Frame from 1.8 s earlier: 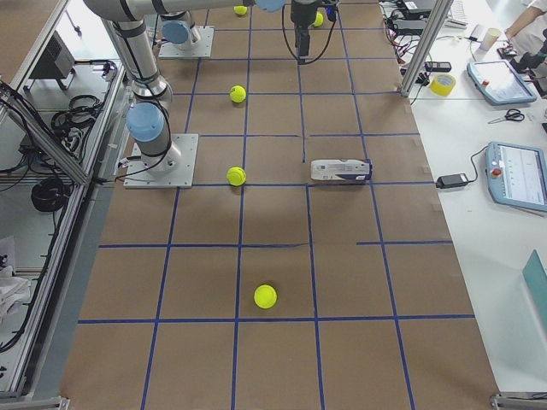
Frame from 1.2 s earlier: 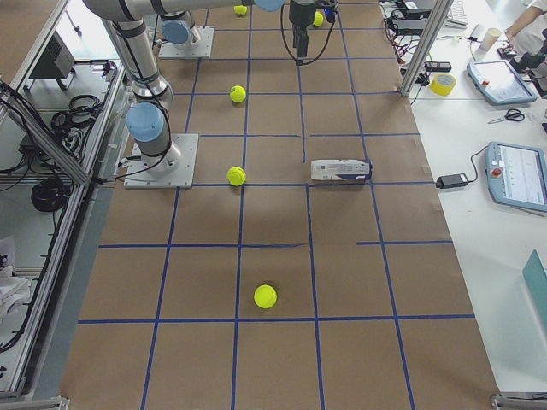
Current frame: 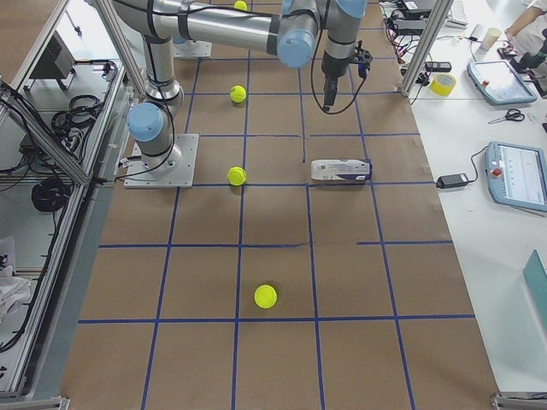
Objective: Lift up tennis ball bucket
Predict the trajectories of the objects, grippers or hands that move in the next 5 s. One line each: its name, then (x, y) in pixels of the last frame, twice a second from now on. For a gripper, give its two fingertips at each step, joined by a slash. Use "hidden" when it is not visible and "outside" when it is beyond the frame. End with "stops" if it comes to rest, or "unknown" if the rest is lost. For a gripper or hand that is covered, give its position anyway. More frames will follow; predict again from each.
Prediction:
white tennis ball can: (341, 170) (341, 170) (341, 170) (341, 170) (341, 169) (341, 167) (334, 136) (327, 106) (322, 89) (319, 84) (316, 78)
robot's right gripper: (326, 92)/(325, 111) (349, 138)/(350, 157) (348, 156)/(350, 175) (342, 165)/(344, 183) (340, 167)/(342, 185) (340, 166)/(342, 180) (337, 134)/(342, 147) (324, 101)/(334, 112) (318, 83)/(332, 89) (313, 77)/(328, 78) (307, 77)/(322, 75)

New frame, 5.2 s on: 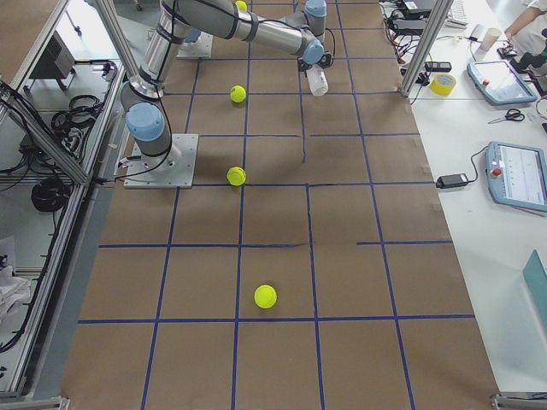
robot's left gripper: outside outside outside outside outside outside (301, 16)/(304, 13) (304, 31)/(307, 25) (304, 43)/(308, 36) (303, 52)/(307, 45) (300, 56)/(304, 50)
robot's right gripper: (305, 78)/(320, 75) (301, 76)/(315, 74) (297, 76)/(315, 73) (298, 69)/(317, 67) (309, 58)/(330, 59) (308, 48)/(332, 53) (310, 51)/(333, 59) (308, 50)/(328, 61) (300, 46)/(312, 62) (297, 45)/(299, 61) (296, 48)/(293, 63)

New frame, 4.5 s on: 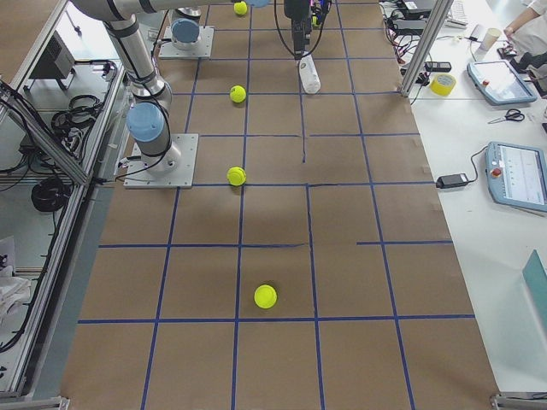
white tennis ball can: (308, 73) (308, 73) (309, 73) (312, 68) (318, 60) (324, 51) stops
robot's left gripper: (302, 53)/(307, 45) (300, 57)/(304, 50) (300, 59)/(304, 54) (312, 48)/(312, 48) (323, 37)/(323, 37) (328, 32)/(328, 32) (328, 33)/(328, 33) (325, 37)/(325, 38) (322, 31)/(328, 38) (323, 28)/(330, 36) (326, 27)/(332, 35)

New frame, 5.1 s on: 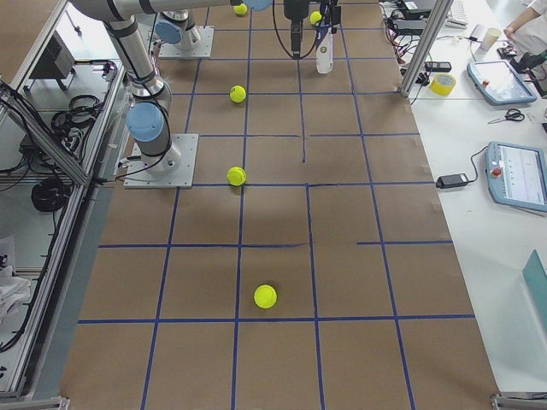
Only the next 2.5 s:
robot's left gripper: (326, 26)/(333, 34) (328, 26)/(334, 34) (327, 21)/(333, 29) outside/(324, 9) outside outside

